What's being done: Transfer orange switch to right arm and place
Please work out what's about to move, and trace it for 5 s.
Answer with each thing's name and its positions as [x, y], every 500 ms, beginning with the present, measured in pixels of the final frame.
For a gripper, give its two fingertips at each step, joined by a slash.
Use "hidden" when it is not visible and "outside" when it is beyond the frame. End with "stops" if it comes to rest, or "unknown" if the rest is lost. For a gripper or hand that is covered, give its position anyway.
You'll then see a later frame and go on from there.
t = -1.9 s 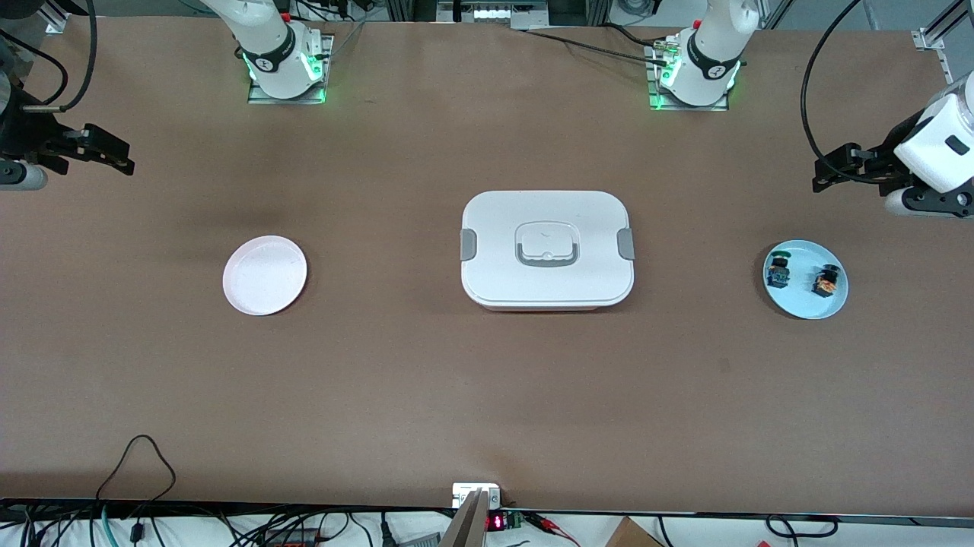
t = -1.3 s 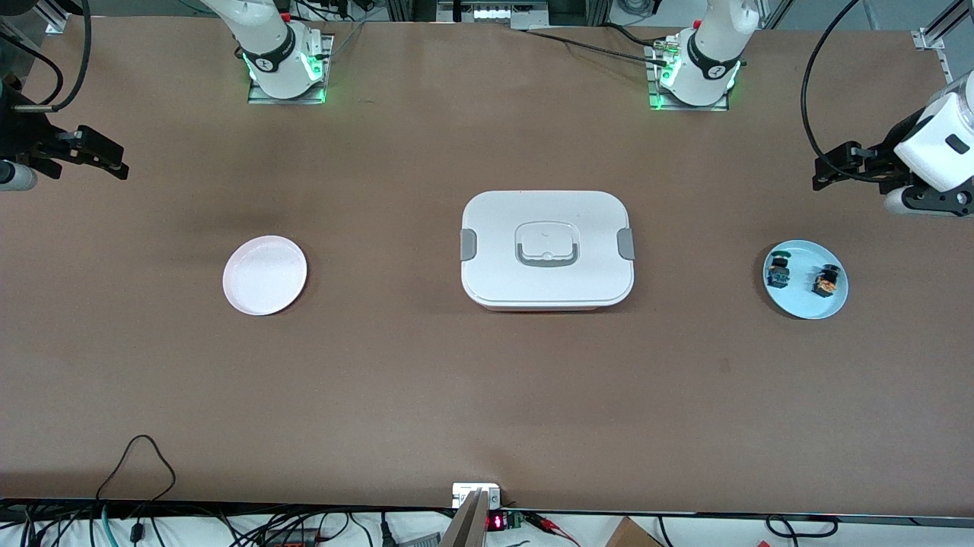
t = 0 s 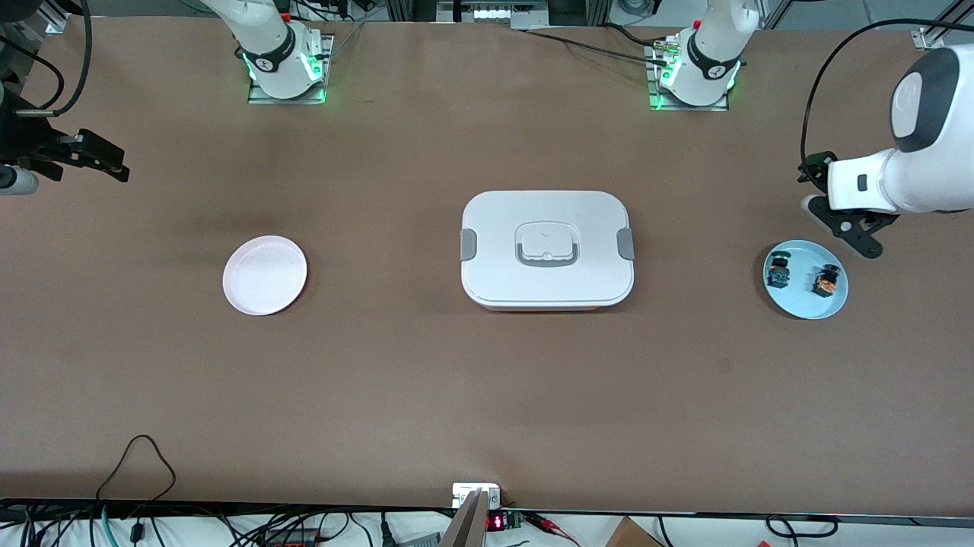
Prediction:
orange and black switch: [825, 281] [825, 281] [825, 281] [825, 281] [825, 281] [825, 281] [825, 281] [825, 281] [826, 282] [821, 284] [791, 275]
robot's left gripper: [803, 179]/[841, 210] [820, 194]/[835, 237] [837, 221]/[833, 261] [849, 243]/[837, 278] [838, 261]/[822, 292] [839, 266]/[825, 297] [837, 267]/[823, 297] [835, 268]/[823, 296] [829, 272]/[819, 295] [829, 275]/[820, 300] [806, 263]/[796, 291]

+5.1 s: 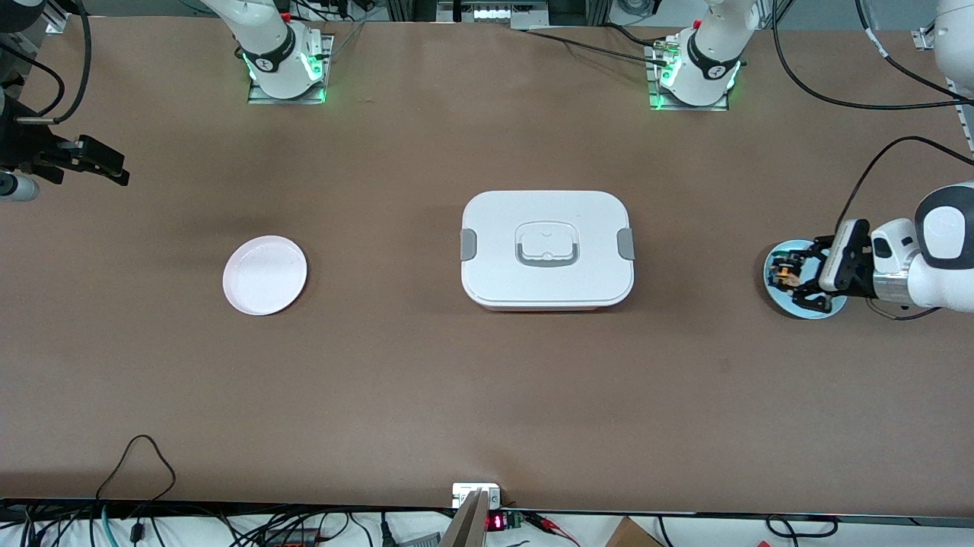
orange and black switch: [782, 272] [743, 242] [679, 225] [588, 208] [545, 197] [532, 185] stops
robot's left gripper: [790, 256]/[778, 286] [746, 221]/[733, 255] [681, 200]/[665, 237] [583, 192]/[574, 234] [542, 175]/[536, 218] [527, 162]/[521, 205] stops
robot's right gripper: [65, 178]/[125, 180] [68, 178]/[128, 180] [68, 178]/[128, 179] [121, 175]/[171, 169] [203, 177]/[232, 163] [285, 180]/[283, 167] [364, 182]/[351, 173] [427, 185]/[419, 178] [478, 186]/[472, 180] [504, 181]/[501, 177] [520, 176]/[516, 173]

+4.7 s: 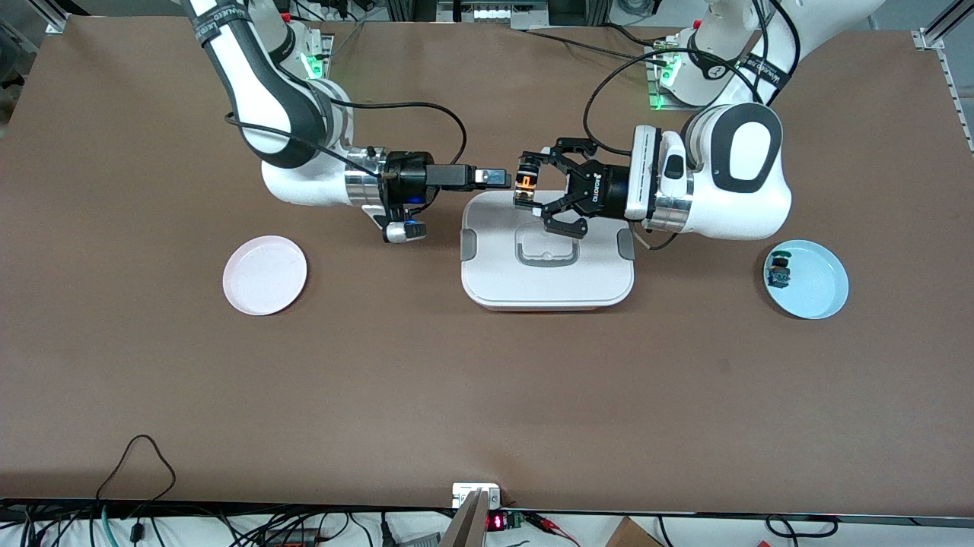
orange and black switch: [525, 182] [525, 182] [525, 182] [525, 182] [526, 183] [527, 184] [524, 185] [509, 193] [460, 218] [393, 235] [335, 236]
robot's left gripper: [521, 159]/[515, 201] [522, 159]/[515, 201] [522, 159]/[515, 201] [522, 159]/[515, 201] [522, 160]/[516, 202] [523, 159]/[516, 203] [556, 155]/[547, 212] [647, 153]/[635, 209] [711, 146]/[694, 202] [769, 193]/[762, 250] [783, 233]/[790, 288]
robot's right gripper: [512, 180]/[508, 176] [522, 177]/[519, 173] [529, 184]/[527, 179] [532, 187]/[531, 181] [539, 187]/[539, 182] [539, 188]/[539, 182] [538, 189]/[538, 183] [527, 197]/[527, 190] [474, 225]/[476, 219] [391, 247]/[395, 243] [334, 241]/[345, 234]

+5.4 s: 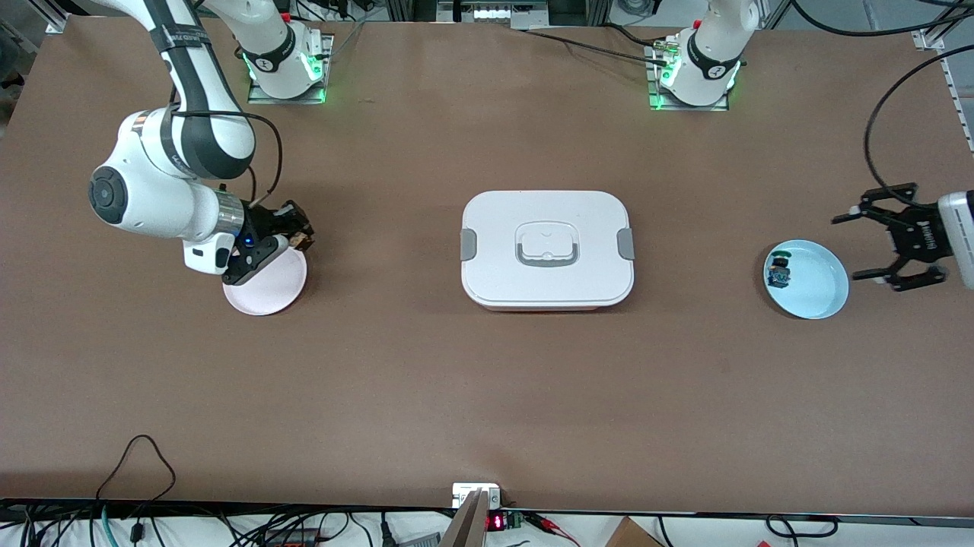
orange and black switch: [300, 232] [267, 237] [264, 249] [263, 262] [263, 267] stops
robot's left gripper: [831, 223]/[850, 275] [884, 217]/[925, 264] [867, 219]/[921, 253] [836, 173]/[897, 176] [823, 178]/[881, 176] [827, 181]/[885, 178] [828, 179]/[887, 177] [830, 182]/[891, 180] [839, 182]/[899, 179] stops
robot's right gripper: [296, 241]/[310, 230] [254, 255]/[267, 240] [248, 268]/[255, 251] [251, 272]/[257, 255] [261, 280]/[264, 263] [262, 283]/[265, 265] [250, 293]/[258, 256] [214, 297]/[231, 255] [188, 287]/[222, 250] [184, 258]/[231, 244] [131, 236]/[188, 225]

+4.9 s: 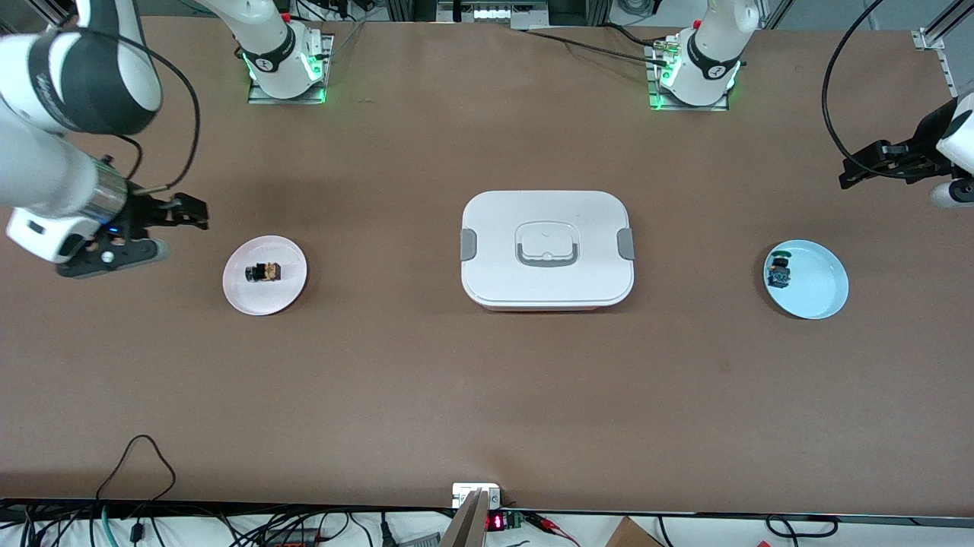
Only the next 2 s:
robot's left gripper: [843, 183]/[903, 179] [841, 184]/[900, 180] [834, 184]/[894, 181] [829, 184]/[889, 182] [813, 182]/[874, 182]
robot's right gripper: [147, 236]/[200, 224] [82, 230]/[140, 232] [73, 231]/[127, 235] [54, 210]/[111, 214] [58, 210]/[114, 213]

